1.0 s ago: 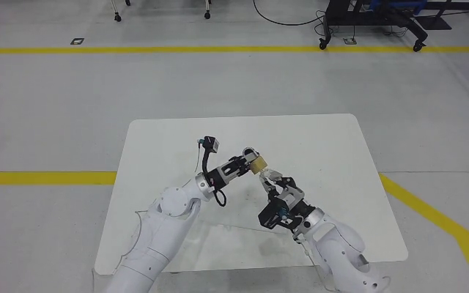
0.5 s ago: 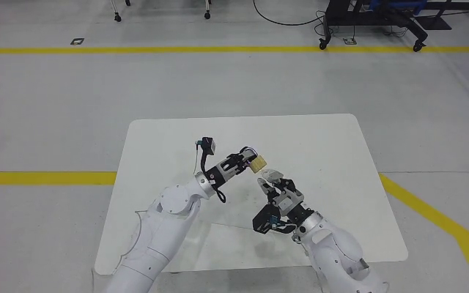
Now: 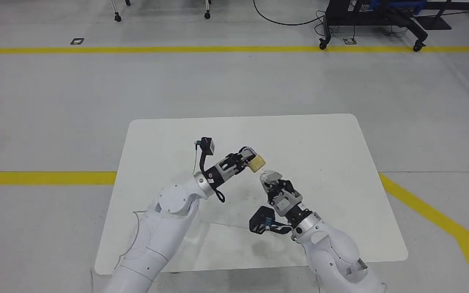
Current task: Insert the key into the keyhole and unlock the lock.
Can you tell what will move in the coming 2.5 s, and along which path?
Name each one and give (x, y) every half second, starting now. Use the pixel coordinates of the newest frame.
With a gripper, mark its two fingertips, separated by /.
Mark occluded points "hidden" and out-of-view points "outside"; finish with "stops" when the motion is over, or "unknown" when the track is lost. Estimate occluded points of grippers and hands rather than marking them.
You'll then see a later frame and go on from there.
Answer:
brass padlock: (254, 160) (252, 159) (252, 165) (251, 176) (258, 185) (254, 182)
silver key: (262, 173) (260, 172) (255, 179) (248, 191) (255, 197) (256, 193)
robot's left gripper: (254, 150)/(254, 150) (255, 151)/(255, 151) (255, 151)/(255, 150) (258, 165)/(258, 165) (242, 185)/(260, 184) (217, 152)/(233, 147)
robot's right gripper: (260, 176)/(263, 172) (258, 175)/(258, 174) (265, 172)/(265, 172) (273, 173)/(287, 160) (266, 187)/(303, 153) (266, 187)/(303, 153)

